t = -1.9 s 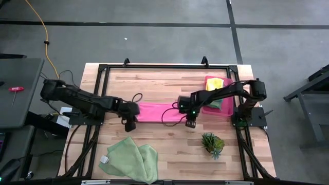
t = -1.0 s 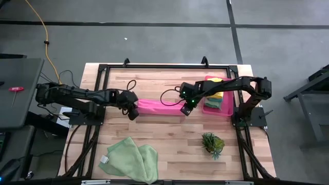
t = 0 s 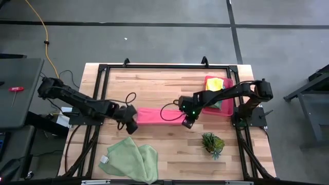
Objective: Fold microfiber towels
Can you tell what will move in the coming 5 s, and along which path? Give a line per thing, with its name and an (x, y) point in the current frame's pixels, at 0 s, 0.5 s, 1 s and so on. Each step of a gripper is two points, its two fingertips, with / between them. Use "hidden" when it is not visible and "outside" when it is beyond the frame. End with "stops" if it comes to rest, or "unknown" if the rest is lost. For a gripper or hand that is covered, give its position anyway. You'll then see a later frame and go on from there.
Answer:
pink microfiber towel: (160, 116) (161, 116) (161, 116) (162, 133) (163, 126) stops
robot's left gripper: (136, 123)/(136, 123) (137, 121)/(137, 121) (137, 118)/(137, 118) (135, 136)/(135, 136) (139, 122)/(139, 122) (138, 121)/(138, 121) (140, 122)/(141, 122) (139, 119)/(140, 121) (136, 113)/(138, 117) (140, 119)/(142, 122) (137, 119)/(139, 123)
robot's right gripper: (187, 124)/(187, 124) (186, 120)/(186, 120) (187, 118)/(187, 118) (190, 133)/(190, 133) (189, 124)/(189, 124) (190, 121)/(190, 121) (189, 120)/(189, 120) (188, 120)/(191, 118) (188, 114)/(192, 110) (191, 121)/(194, 118) (187, 123)/(191, 121)

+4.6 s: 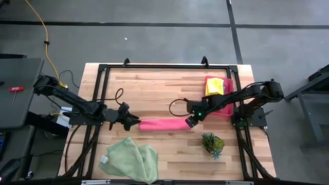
pink plastic bin: (218, 96) (218, 96) (219, 95) (219, 94) (218, 95) (218, 95) (218, 95) (218, 92) (218, 90) stops
folded yellow towel: (214, 87) (214, 87) (215, 86) (215, 85) (214, 86) (214, 86) (214, 86) (214, 84) (214, 82) stops
folded teal towel: (213, 102) (213, 102) (214, 102) (214, 101) (213, 100) (213, 100) (213, 100) (213, 98) (213, 96) stops
robot's left gripper: (139, 119)/(141, 122) (137, 119)/(139, 123) (137, 121)/(139, 125) (138, 123)/(140, 127) stops
robot's right gripper: (191, 123)/(195, 120) (187, 124)/(192, 121) (186, 123)/(191, 122) (186, 123)/(191, 122) (186, 120)/(191, 119) (185, 122)/(190, 122) (192, 117)/(197, 119) (196, 116)/(201, 117) (194, 117)/(198, 116) (188, 124)/(192, 124) (186, 123)/(191, 124)

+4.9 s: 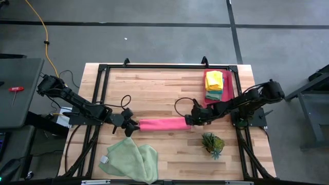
pink microfiber towel: (164, 124) (164, 124) (166, 124) (178, 124) (181, 123) (180, 122) (179, 121) (176, 121) (172, 120) (169, 119) (168, 119)
robot's left gripper: (138, 125)/(140, 129) (138, 124)/(140, 128) (138, 124)/(140, 128) (141, 119)/(143, 123) (149, 116)/(149, 120) (154, 128)/(154, 128) (156, 123)/(156, 123) (156, 122)/(156, 122) stops
robot's right gripper: (187, 124)/(191, 124) (185, 122)/(189, 123) (187, 124)/(190, 124) (202, 121)/(202, 121) (201, 118)/(201, 118) (201, 117)/(201, 117) (199, 119)/(199, 119) (194, 118)/(194, 118) (184, 118)/(184, 118) (172, 114)/(172, 114) (166, 117)/(166, 117)

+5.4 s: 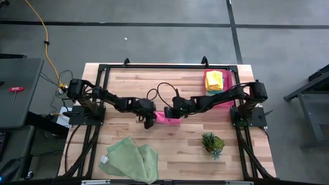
robot's left gripper: (158, 118)/(158, 118) (158, 118)/(158, 118) (158, 118)/(158, 118) (158, 117)/(158, 117) (155, 112)/(155, 112) (158, 107)/(158, 107) (162, 118)/(162, 118) (161, 117)/(161, 117) (160, 108)/(160, 108) (156, 108)/(156, 108) (155, 117)/(155, 117)
robot's right gripper: (166, 117)/(166, 117) (164, 115)/(164, 115) (163, 115)/(164, 116) (159, 109)/(163, 110) (177, 115)/(181, 113) (180, 116)/(183, 114) (174, 113)/(177, 110) (174, 117)/(178, 113) (174, 123)/(177, 120) (168, 114)/(171, 113) (165, 117)/(168, 115)

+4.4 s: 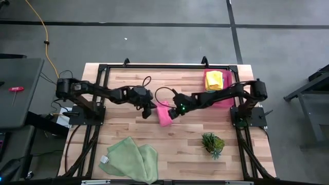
pink microfiber towel: (164, 114) (164, 114) (163, 114) (163, 115) (183, 104) (204, 93) (224, 83) (227, 77) (226, 80) (226, 83) (225, 86)
robot's left gripper: (157, 107)/(157, 107) (155, 115)/(155, 115) (158, 120)/(158, 120) (159, 121)/(159, 121) (150, 115)/(150, 115) (144, 99)/(144, 99) stops
robot's right gripper: (169, 116)/(173, 114) (166, 117)/(169, 115) (165, 118)/(168, 117) (163, 116)/(166, 116) (164, 107)/(164, 107) (192, 91)/(192, 91) (222, 85)/(222, 85) (226, 80)/(226, 80) (231, 83)/(231, 83) (226, 84)/(226, 84) (223, 89)/(223, 89)

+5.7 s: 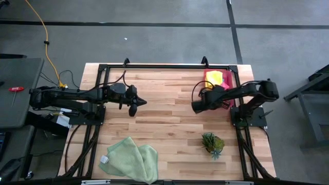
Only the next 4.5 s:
robot's right gripper: (216, 95)/(216, 95) (214, 95)/(214, 95) (214, 99)/(215, 99) (218, 101)/(222, 103) (221, 94)/(225, 95) (221, 97)/(221, 97) (212, 104)/(212, 104) stops

